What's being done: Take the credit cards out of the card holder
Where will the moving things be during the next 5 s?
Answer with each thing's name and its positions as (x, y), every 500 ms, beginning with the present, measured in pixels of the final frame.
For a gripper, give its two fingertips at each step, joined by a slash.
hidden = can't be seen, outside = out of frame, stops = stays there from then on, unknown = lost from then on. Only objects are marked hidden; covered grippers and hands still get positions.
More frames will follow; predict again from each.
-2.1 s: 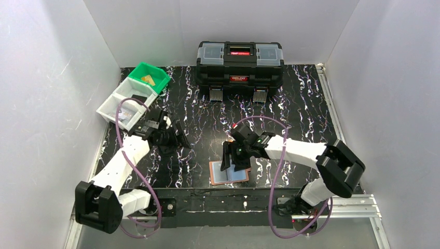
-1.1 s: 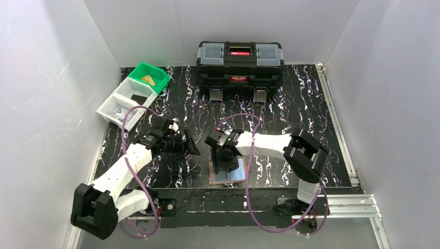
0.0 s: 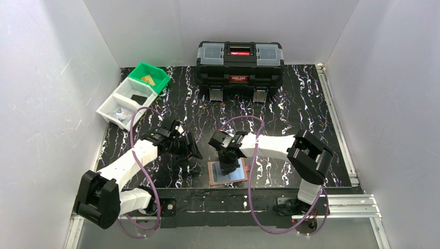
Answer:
left gripper: (188, 162)/(203, 159) (203, 164)/(212, 162) (212, 170)/(220, 170) (213, 168)/(221, 168) (213, 164)/(223, 163) (214, 160)/(224, 158) (214, 155)/(225, 154) (208, 163)/(214, 163) (209, 165)/(214, 166) (210, 169)/(215, 169) (210, 169)/(215, 169)
right gripper: (223, 174)/(229, 173) (225, 175)/(230, 173) (225, 175)/(230, 173) (227, 173)/(232, 171) (229, 170)/(237, 170) (232, 167)/(241, 168) (234, 164)/(245, 166) (227, 166)/(234, 167) (226, 167)/(231, 168) (224, 169)/(230, 169) (225, 170)/(230, 173)

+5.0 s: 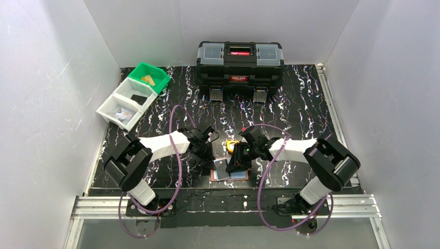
black credit card: (221, 169) (221, 169) (221, 169) (223, 169) (227, 168) (231, 166) (233, 163) (230, 150) (225, 143) (222, 140) (206, 133)
left gripper: (210, 169)/(215, 169) (210, 169)/(215, 169) (210, 169)/(215, 169) (210, 169)/(215, 169) (211, 169)/(216, 169) (211, 163)/(219, 163) (211, 154)/(223, 155) (211, 147)/(224, 141) (219, 144)/(227, 138) (221, 138)/(223, 136) (204, 132)/(206, 129)
right gripper: (225, 170)/(230, 173) (225, 169)/(229, 172) (226, 168)/(228, 170) (227, 168)/(229, 170) (232, 167)/(234, 169) (235, 163)/(237, 166) (237, 159)/(239, 162) (234, 148)/(236, 150) (230, 140)/(232, 143) (230, 141)/(234, 145) (234, 142)/(247, 149)

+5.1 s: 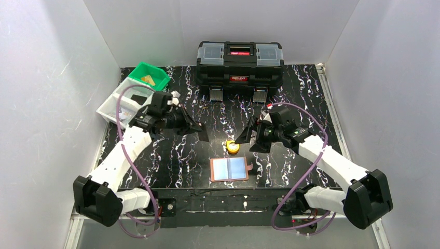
black credit card: (203, 132) hidden hidden hidden hidden (141, 98) hidden (140, 98) stops
left gripper: (200, 131)/(202, 128) (167, 109)/(170, 105) (142, 93)/(146, 89) (139, 91)/(145, 84) (136, 89)/(144, 79) (142, 91)/(151, 78) (169, 127)/(183, 117) (176, 146)/(193, 140) (179, 150)/(196, 144) (183, 153)/(199, 149) (188, 157)/(202, 156)
right gripper: (235, 142)/(250, 150) (242, 144)/(258, 150) (244, 144)/(261, 149) (243, 144)/(260, 149) (241, 143)/(259, 148) (242, 142)/(259, 148) (232, 155)/(248, 158) (220, 167)/(234, 168) (215, 171)/(230, 170) (218, 172)/(229, 170) (224, 173)/(229, 171)

